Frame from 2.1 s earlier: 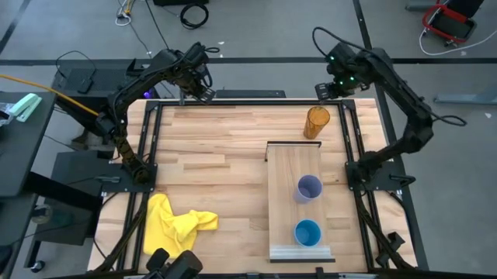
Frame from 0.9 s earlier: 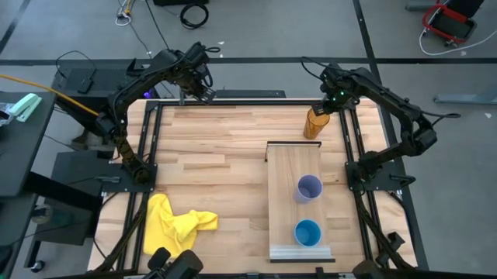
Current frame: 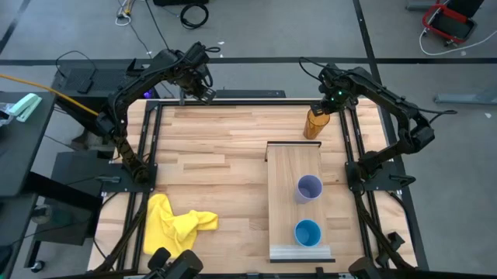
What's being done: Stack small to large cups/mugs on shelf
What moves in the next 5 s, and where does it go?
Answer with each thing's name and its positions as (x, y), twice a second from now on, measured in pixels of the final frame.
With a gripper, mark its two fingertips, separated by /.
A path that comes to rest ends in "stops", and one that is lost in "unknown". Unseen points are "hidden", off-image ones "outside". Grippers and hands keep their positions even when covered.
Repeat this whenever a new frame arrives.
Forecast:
amber textured tumbler: (316, 122) (315, 122) (318, 106) (312, 111) (305, 121) (307, 143) (310, 150) stops
robot's right gripper: (324, 113)/(327, 113) (325, 114)/(325, 114) (330, 102)/(330, 102) (320, 91)/(320, 91) (322, 110)/(322, 110) (322, 133)/(322, 133) (325, 140)/(325, 140) (325, 143)/(325, 143) stops

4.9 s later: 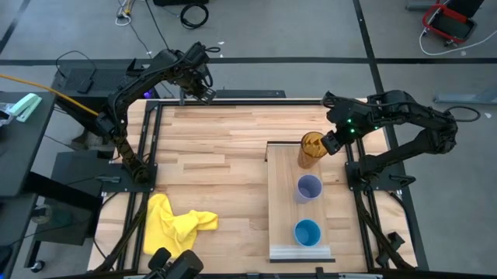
robot's left gripper: (199, 95)/(202, 97) (201, 96)/(204, 97) (202, 97)/(205, 99) (203, 99)/(206, 101) (204, 101)/(207, 103) (207, 104)/(210, 106) (207, 104)/(210, 106) (207, 104)/(210, 106) (210, 107)/(213, 109) (214, 90)/(216, 92) (184, 97)/(187, 100)
robot's right gripper: (323, 145)/(326, 143) (318, 145)/(322, 143) (315, 146)/(318, 143) (318, 142)/(321, 140) (339, 154)/(341, 152) (328, 177)/(328, 177) (319, 186)/(320, 186) (317, 188)/(317, 188) (325, 180)/(325, 180) (336, 156)/(336, 156) (345, 146)/(345, 145)

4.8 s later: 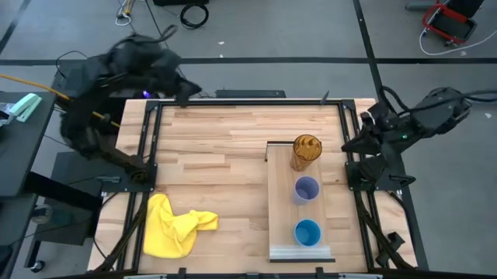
robot's left gripper: (200, 87)/(202, 89) (184, 115)/(184, 119) (181, 147)/(179, 151) (163, 145)/(161, 149) (147, 144)/(144, 149) (169, 154)/(166, 158) (179, 159)/(177, 162) (186, 164)/(185, 167) (193, 170)/(192, 174) stops
robot's right gripper: (341, 150)/(341, 150) (357, 148)/(357, 148) (379, 158)/(378, 158) (399, 140)/(399, 140) (388, 144)/(387, 144) (367, 159)/(367, 159) (352, 171)/(351, 171) (340, 181)/(340, 181) (327, 191)/(327, 190) (323, 195)/(322, 194) (323, 195)/(322, 194)

